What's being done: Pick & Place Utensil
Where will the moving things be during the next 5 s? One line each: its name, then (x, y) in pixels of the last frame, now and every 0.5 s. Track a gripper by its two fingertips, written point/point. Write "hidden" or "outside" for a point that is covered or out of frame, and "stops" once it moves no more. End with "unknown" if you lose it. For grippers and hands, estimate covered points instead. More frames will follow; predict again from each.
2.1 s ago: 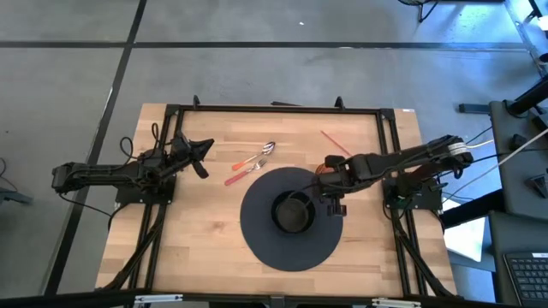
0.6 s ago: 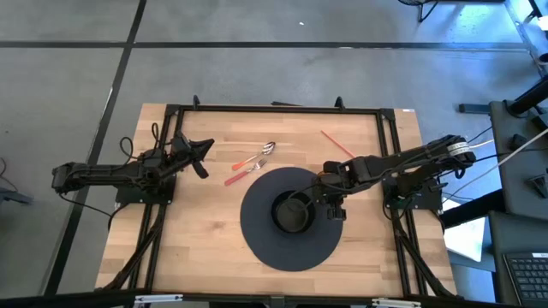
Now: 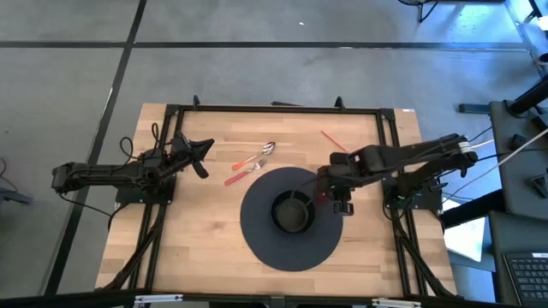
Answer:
robot's right gripper: (330, 194)/(330, 186) (329, 167)/(329, 164) (345, 151)/(345, 151) (346, 149)/(346, 149) (344, 144)/(345, 144) (349, 144)/(349, 144) (347, 149)/(349, 147) (346, 150)/(354, 144) (343, 155)/(350, 149) (345, 160)/(352, 153) (348, 157)/(348, 157)

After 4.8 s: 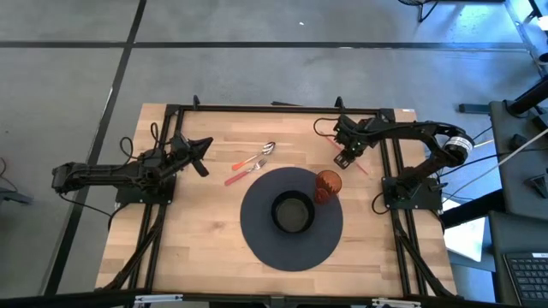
pink straw: (345, 153) (341, 142) (337, 132) (335, 131) (333, 143) (330, 166) (325, 175) (321, 180) stops
robot's right gripper: (346, 159)/(350, 156) (346, 155)/(347, 155) (340, 136)/(340, 136) (330, 130)/(330, 130) (331, 150)/(331, 150) (331, 166)/(331, 166) (325, 174)/(325, 174) (319, 179)/(319, 179) (319, 179)/(319, 178) (319, 180)/(319, 172) (338, 173)/(338, 164)

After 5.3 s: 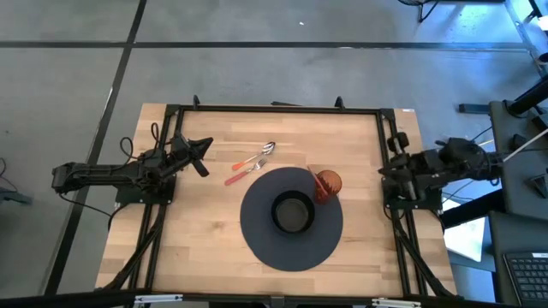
robot's left gripper: (213, 139)/(213, 139) (213, 139)/(213, 139) (213, 139)/(213, 139) (214, 141)/(214, 141) (218, 148)/(218, 148) (235, 158)/(235, 158) (249, 155)/(250, 155) (260, 154)/(261, 162) (254, 147)/(256, 155) (257, 149)/(259, 158) (255, 152)/(257, 159)
robot's right gripper: (371, 172)/(371, 171) (365, 178)/(365, 178) (352, 183)/(352, 183) (347, 180)/(347, 179) (346, 174)/(346, 174) stops

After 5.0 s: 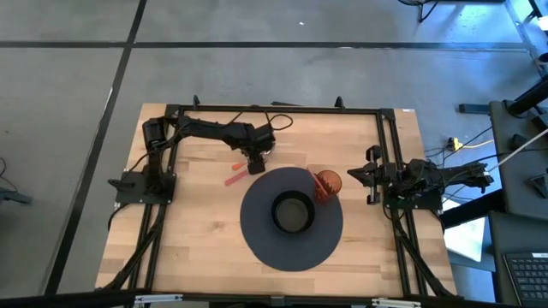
orange-handled spoon: (254, 156) (255, 156) (252, 150) (258, 158) (268, 170) (272, 190) (281, 201) (285, 205) stops
robot's left gripper: (255, 152)/(257, 159) (257, 156)/(257, 156) (256, 149)/(256, 149) (258, 154)/(258, 154) (272, 167)/(272, 167) (276, 193)/(275, 194) (287, 204)/(287, 204) (290, 206)/(290, 206) (289, 208)/(288, 209) (291, 205)/(287, 208) (277, 194)/(274, 199)

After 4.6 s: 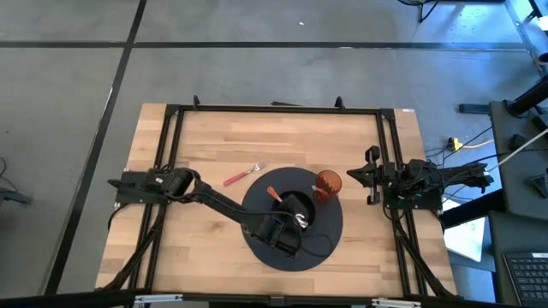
robot's left gripper: (290, 203)/(286, 207) (274, 191)/(273, 195) (257, 167)/(257, 167) (226, 151)/(226, 151) (226, 156)/(226, 156) (217, 153)/(217, 153) (218, 157)/(218, 157) (219, 158)/(219, 158) (226, 153)/(226, 153) (248, 157)/(248, 158) (244, 160)/(248, 170)

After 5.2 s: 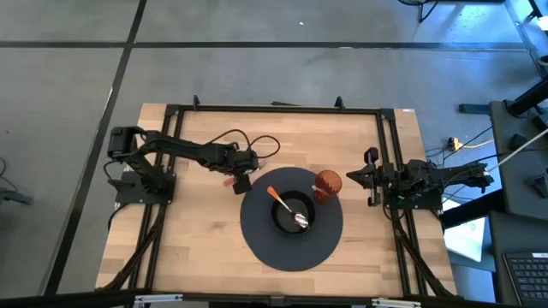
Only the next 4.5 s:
pink-handled fork: (245, 173) (244, 170) (244, 169) (244, 169) (244, 166) (243, 162) (242, 158) (246, 159) (265, 181) (277, 198)
robot's left gripper: (244, 164)/(247, 175) (242, 161)/(245, 172) (242, 165)/(244, 173) (247, 165)/(249, 172) (247, 170)/(247, 172) (246, 165)/(246, 166) (250, 157)/(250, 158) (258, 158)/(258, 158) (272, 181)/(272, 181) (288, 203)/(287, 203)

